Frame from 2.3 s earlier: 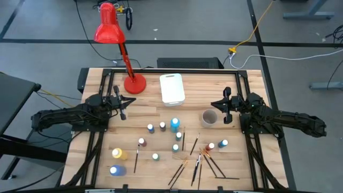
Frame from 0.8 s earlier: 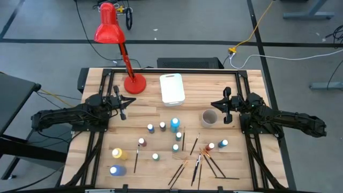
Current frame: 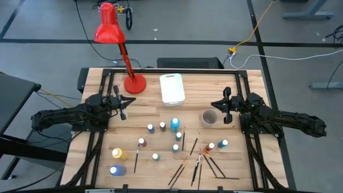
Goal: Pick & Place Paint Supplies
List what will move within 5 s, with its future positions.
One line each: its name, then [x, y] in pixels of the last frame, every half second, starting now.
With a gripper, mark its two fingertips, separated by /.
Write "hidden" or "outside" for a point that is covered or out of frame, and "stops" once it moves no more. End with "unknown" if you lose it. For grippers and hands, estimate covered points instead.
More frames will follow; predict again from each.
light blue paint bottle: [175, 125] [175, 125] [175, 125] [175, 125] [175, 125] [175, 125] [175, 125] [175, 125] [175, 121] [177, 100] [179, 80]
robot's left gripper: [136, 98]/[136, 99] [136, 99]/[136, 99] [136, 98]/[136, 100] [135, 96]/[136, 100] [131, 98]/[131, 103] [128, 99]/[128, 105] [132, 101]/[132, 107] stops
robot's right gripper: [211, 104]/[211, 103] [211, 104]/[211, 103] [211, 104]/[211, 103] [219, 99]/[219, 97] [216, 103]/[215, 97] [182, 117]/[180, 111] [170, 125]/[167, 117] [169, 125]/[166, 116] [171, 125]/[169, 117] [169, 120]/[168, 117] [179, 71]/[182, 67]

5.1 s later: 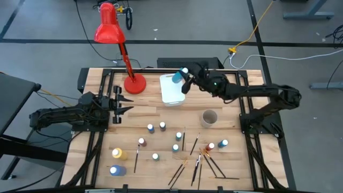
robot's left gripper: [134, 101]/[134, 107] [134, 101]/[134, 106] [134, 101]/[135, 106] [134, 101]/[135, 106] [134, 101]/[135, 106] [135, 109]/[134, 114] [130, 119]/[127, 125] [122, 133]/[114, 139] [116, 149]/[107, 153] [125, 154]/[117, 159] [124, 156]/[120, 158]
robot's right gripper: [179, 69]/[181, 66] [174, 74]/[177, 72] [175, 73]/[177, 70] [173, 73]/[177, 68] [169, 77]/[171, 70] [165, 101]/[163, 94] [164, 114]/[162, 106] stops

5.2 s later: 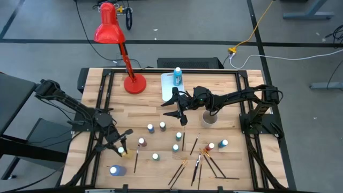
yellow paint bottle: [125, 152] [137, 139] [146, 125] [155, 114] [161, 108] [165, 103] [170, 99] [173, 91] [173, 84] stops
small brown paint bottle: [143, 142] [146, 138] stops
robot's left gripper: [127, 154]/[123, 156] [141, 138]/[138, 142] [145, 123]/[143, 127] [165, 110]/[164, 115] [168, 105]/[167, 110] [172, 105]/[171, 109] [172, 105]/[171, 108] [166, 94]/[167, 97] [167, 96]/[167, 98] [166, 97]/[167, 99] [165, 81]/[168, 86]
robot's right gripper: [163, 114]/[161, 106] [162, 109]/[161, 101] [163, 116]/[161, 108] [162, 115]/[161, 107] [162, 115]/[160, 102] [161, 113]/[161, 104] [162, 110]/[162, 102] [168, 86]/[171, 79] stops

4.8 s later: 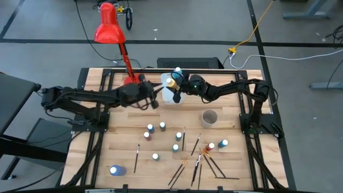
yellow paint bottle: [173, 85] [173, 85] [174, 86] [174, 87] [173, 89] [175, 85] [177, 82] [179, 83] stops
robot's left gripper: [162, 84]/[164, 87] [168, 79]/[172, 86] [171, 80]/[174, 86] [172, 81]/[175, 87] [172, 81]/[175, 88] [171, 80]/[174, 87] [171, 80]/[174, 87] [171, 80]/[174, 87] [171, 80]/[174, 87] [172, 84]/[175, 91] [175, 92]/[176, 99]
robot's right gripper: [166, 86]/[169, 80] [167, 86]/[169, 80] [167, 87]/[169, 81] [167, 87]/[170, 81] [167, 89]/[169, 82] [169, 84]/[172, 78] [171, 82]/[174, 76] [174, 83]/[178, 77] [176, 82]/[180, 76] [175, 80]/[179, 72] [179, 91]/[182, 84]

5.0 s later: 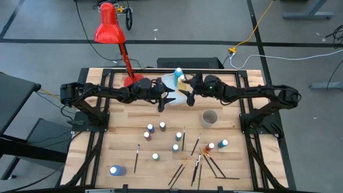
robot's left gripper: [175, 92]/[176, 99] [175, 97]/[176, 104] [175, 94]/[176, 102] [175, 95]/[176, 103] [168, 106]/[166, 115] [148, 115]/[144, 124] [132, 148]/[123, 153] [122, 169]/[112, 171] [120, 177]/[109, 179] [121, 175]/[112, 178] [127, 172]/[118, 176]
robot's right gripper: [179, 91]/[182, 84] [181, 91]/[182, 89] [182, 85]/[182, 85] [178, 90]/[178, 90] [172, 113]/[172, 110] [173, 129]/[171, 122] [172, 127]/[170, 120] stops

